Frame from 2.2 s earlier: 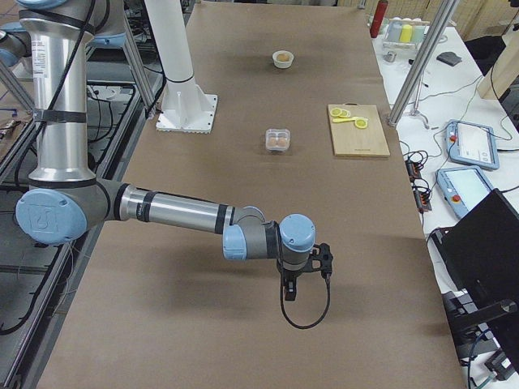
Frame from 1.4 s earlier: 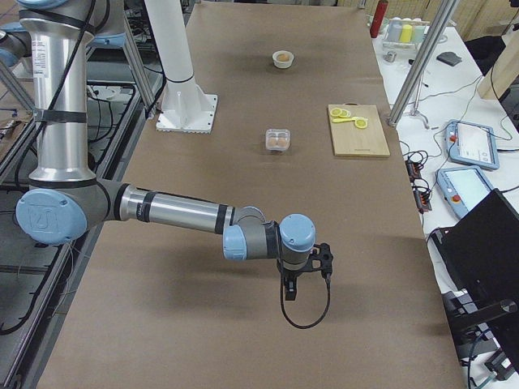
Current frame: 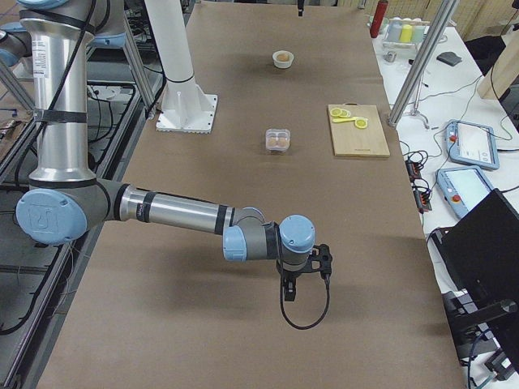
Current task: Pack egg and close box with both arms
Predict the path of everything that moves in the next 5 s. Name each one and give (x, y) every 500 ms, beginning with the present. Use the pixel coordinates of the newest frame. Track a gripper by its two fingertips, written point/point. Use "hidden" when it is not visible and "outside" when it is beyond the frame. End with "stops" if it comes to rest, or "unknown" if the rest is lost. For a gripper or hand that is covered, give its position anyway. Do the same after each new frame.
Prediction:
robot's left gripper: (300, 17)/(299, 22) (301, 28)/(301, 33) (296, 41)/(297, 47) (291, 50)/(291, 57) (288, 54)/(287, 62) (287, 55)/(286, 63) (285, 55)/(284, 62) (285, 56)/(284, 64) stops

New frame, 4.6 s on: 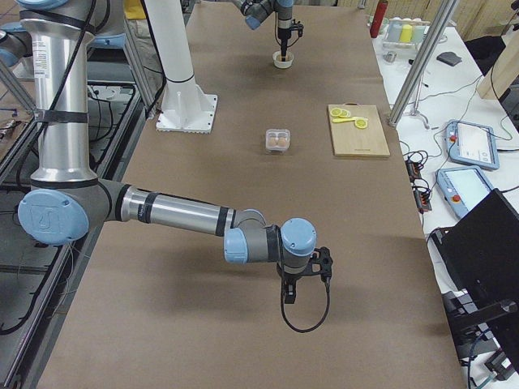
brown egg: (283, 58) (283, 58) (283, 58) (283, 58) (283, 58) (283, 58) (282, 58) (283, 58) (288, 57) (293, 56) (293, 61)
robot's left gripper: (283, 58)/(282, 66) (283, 59)/(282, 66) (283, 61)/(282, 67) (282, 62)/(281, 69) (281, 63)/(280, 69) (281, 64)/(280, 68) (281, 64)/(280, 68) (280, 62)/(279, 66) (283, 56)/(282, 59) (289, 56)/(289, 59) (295, 64)/(295, 67)

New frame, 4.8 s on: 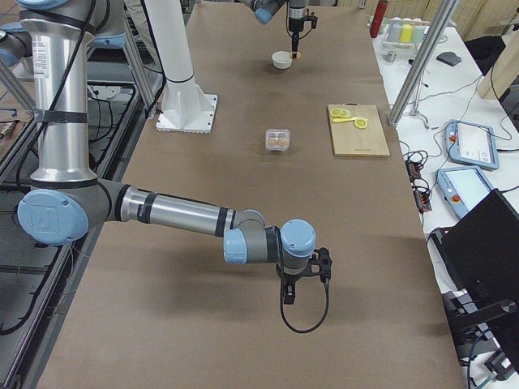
brown egg: (296, 56) (291, 66) (286, 76) (280, 88) (275, 99) (272, 109) (272, 116) (272, 123) (274, 126) (278, 127) (283, 128)
robot's left gripper: (293, 59)/(292, 62) (293, 69)/(292, 72) (284, 81)/(283, 84) (276, 93)/(275, 96) (273, 105)/(271, 108) (271, 114)/(270, 117) (271, 123)/(269, 126) (270, 128)/(269, 132) (274, 128)/(273, 131) (282, 127)/(280, 130) (283, 130)/(282, 134)

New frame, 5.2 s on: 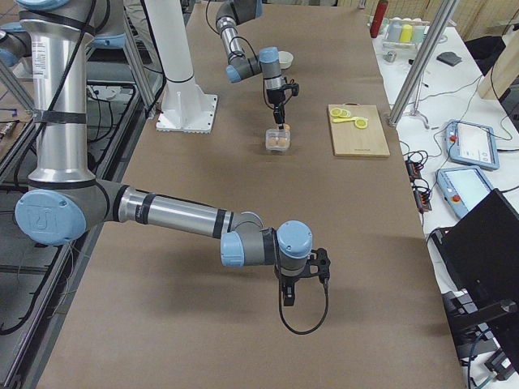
brown egg: (284, 128) (280, 131) (275, 133) stops
robot's left gripper: (283, 131)/(281, 134) (280, 132)/(279, 135) (279, 131)/(277, 136) (281, 123)/(277, 128) (287, 102)/(284, 106) (292, 78)/(287, 82) (298, 55)/(293, 59) (299, 35)/(293, 40) (293, 23)/(287, 29) (290, 20)/(283, 26) (290, 11)/(285, 16)

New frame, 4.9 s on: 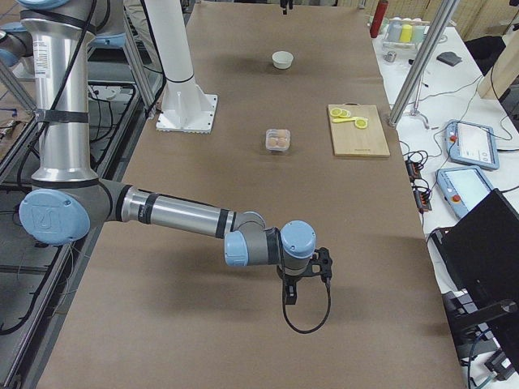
robot's left gripper: (290, 13)/(284, 18) (296, 2)/(291, 7) outside/(293, 3) outside/(294, 2) outside outside outside outside stops
robot's right gripper: (286, 270)/(288, 299) (286, 270)/(288, 299) (289, 265)/(291, 293) (299, 237)/(300, 254) (302, 212)/(302, 215) (305, 185)/(305, 186) (301, 167)/(301, 167) (294, 152)/(294, 153) (290, 144)/(290, 145) (285, 143)/(285, 143) (284, 138)/(284, 139)

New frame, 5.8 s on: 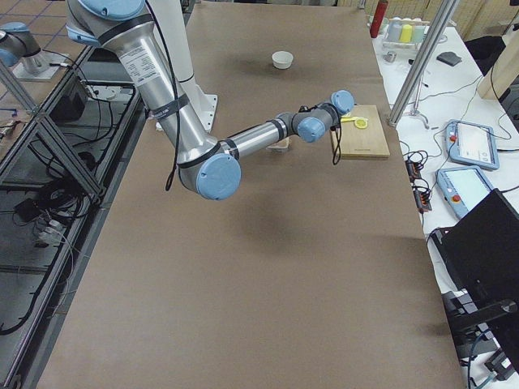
robot's right gripper: (294, 130)/(294, 132) (305, 134)/(306, 149) (315, 157)/(315, 179) (317, 203)/(318, 227) (300, 253)/(301, 279) (300, 273)/(299, 301) (306, 273)/(303, 302) (308, 252)/(306, 281) stops

